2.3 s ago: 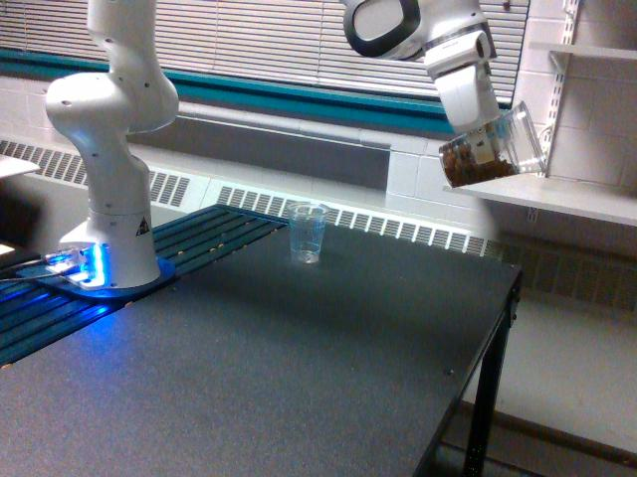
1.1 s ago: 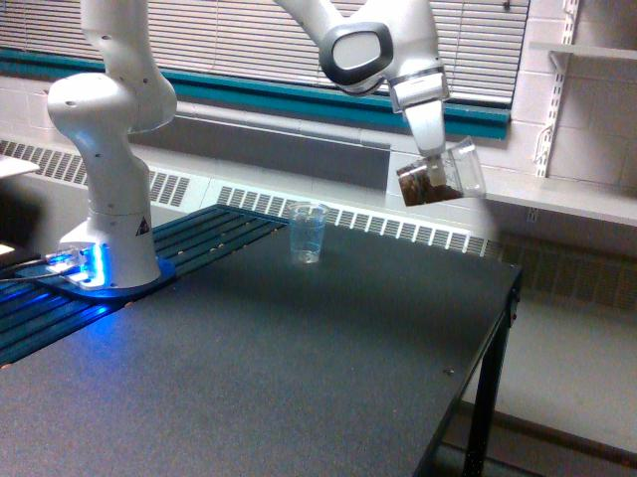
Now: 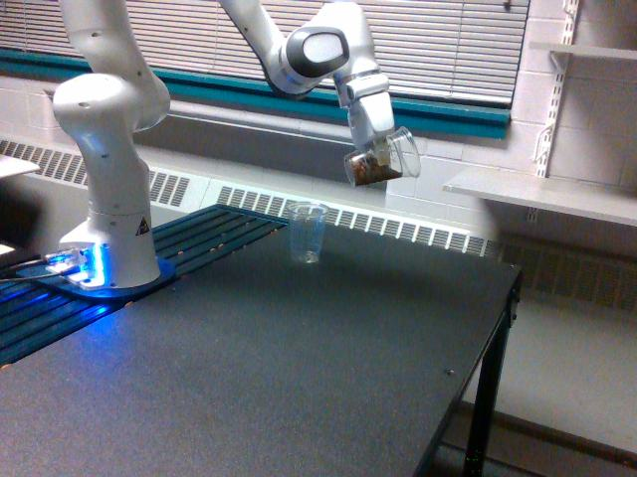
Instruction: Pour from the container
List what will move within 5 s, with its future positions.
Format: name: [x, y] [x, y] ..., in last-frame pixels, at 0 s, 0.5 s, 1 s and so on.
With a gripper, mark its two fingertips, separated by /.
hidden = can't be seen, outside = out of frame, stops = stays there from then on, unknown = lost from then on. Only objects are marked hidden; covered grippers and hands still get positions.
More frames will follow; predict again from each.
clear plastic cup: [383, 159] [367, 153] [351, 148] [334, 145] [317, 147] [306, 149] [300, 152] [296, 158] [293, 163] stops
brown pellets: [370, 172] [355, 166] [340, 160] [324, 157] [306, 158] [295, 159] [290, 161] [287, 165] [284, 169] stops
gripper: [382, 165]/[381, 166] [367, 160]/[366, 160] [351, 154]/[350, 154] [335, 149]/[335, 150] [318, 153]/[318, 154] [306, 155]/[307, 155] [300, 157]/[302, 158] [298, 161]/[300, 161] [290, 167]/[293, 167] stops

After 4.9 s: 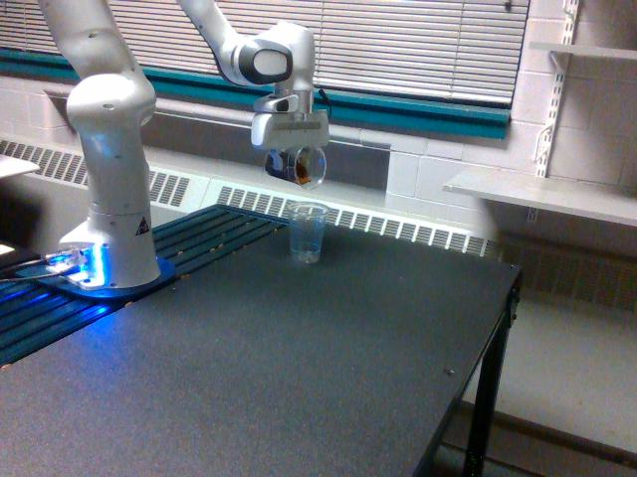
clear plastic cup: [297, 166] [293, 169] [290, 173] [289, 175] [288, 177] [287, 178] stops
brown pellets: [288, 172] [286, 175] [285, 178] [285, 180] [288, 189] [292, 200] [296, 215] [301, 229] [304, 238] [307, 245] [308, 248]
gripper: [293, 169]/[296, 168] [289, 174]/[292, 174] [287, 176]/[290, 176] [286, 178]/[289, 177] [285, 180]/[288, 179] stops

